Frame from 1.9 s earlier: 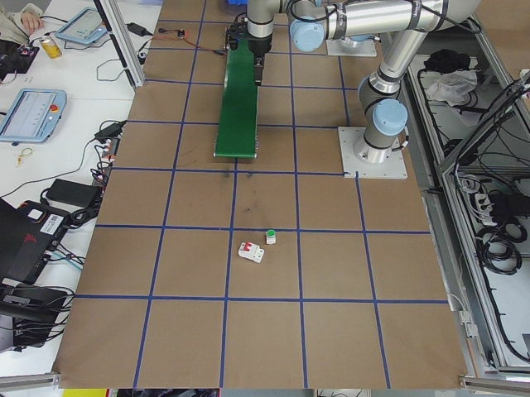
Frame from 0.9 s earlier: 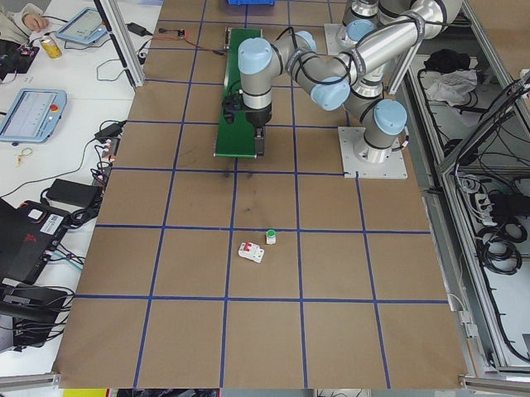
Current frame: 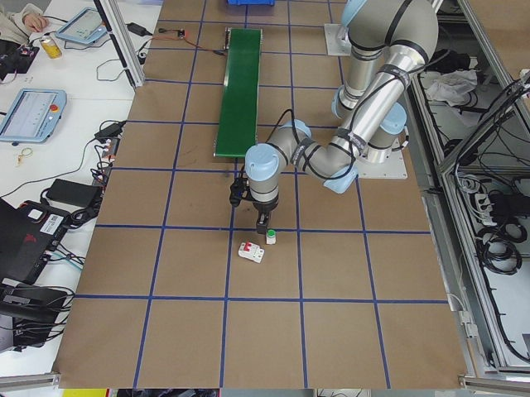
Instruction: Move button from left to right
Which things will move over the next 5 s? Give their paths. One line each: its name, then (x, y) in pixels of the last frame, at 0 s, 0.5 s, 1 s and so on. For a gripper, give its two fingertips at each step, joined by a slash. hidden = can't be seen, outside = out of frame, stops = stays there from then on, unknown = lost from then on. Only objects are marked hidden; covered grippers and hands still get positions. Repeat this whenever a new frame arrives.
green-capped white push button: (271, 237) (271, 237) (271, 237) (271, 237) (271, 237) (269, 231) (264, 220) (248, 180) (231, 140) stops
robot's left gripper: (264, 230)/(270, 206) (265, 240)/(270, 216) (264, 247)/(268, 223) (268, 246)/(269, 222) (275, 236)/(275, 236) (274, 236)/(274, 236) (268, 222)/(268, 222) (254, 178)/(254, 178) (237, 142)/(237, 142) (235, 141)/(235, 139) (236, 148)/(238, 140)

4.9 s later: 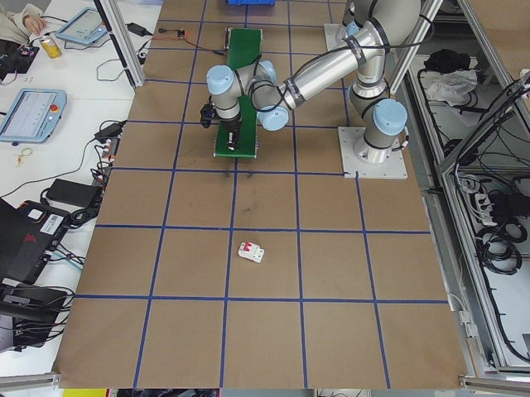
green-capped white push button: (233, 142) (234, 134) (235, 125) (236, 117) (237, 107) (238, 97) (239, 87) (240, 78) (241, 70) (241, 62) hidden
robot's left gripper: (236, 147)/(237, 140) (235, 148)/(238, 130) (236, 137)/(239, 119) (251, 105)/(254, 88) (260, 98)/(262, 80) (266, 91)/(269, 74) stops
robot's right gripper: outside outside outside (249, 0)/outside (247, 16)/(247, 6) (245, 23)/(247, 14) (244, 25)/(247, 17) (240, 28)/(243, 21) (238, 31)/(242, 23) (236, 38)/(241, 30) (234, 47)/(237, 39)

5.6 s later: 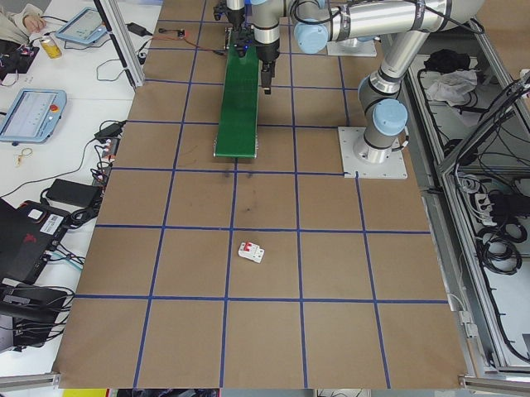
robot's left gripper: (268, 93)/(271, 77) (268, 95)/(271, 79) (266, 95)/(269, 80) (265, 93)/(268, 78) (264, 85)/(268, 68) (266, 84)/(269, 66) (266, 84)/(270, 66) (266, 84)/(270, 67) (264, 88)/(268, 72) (264, 91)/(267, 75) (259, 96)/(263, 80)
robot's right gripper: (237, 50)/(239, 41) (244, 45)/(244, 44) (245, 33)/(245, 33) outside outside outside outside outside outside outside outside

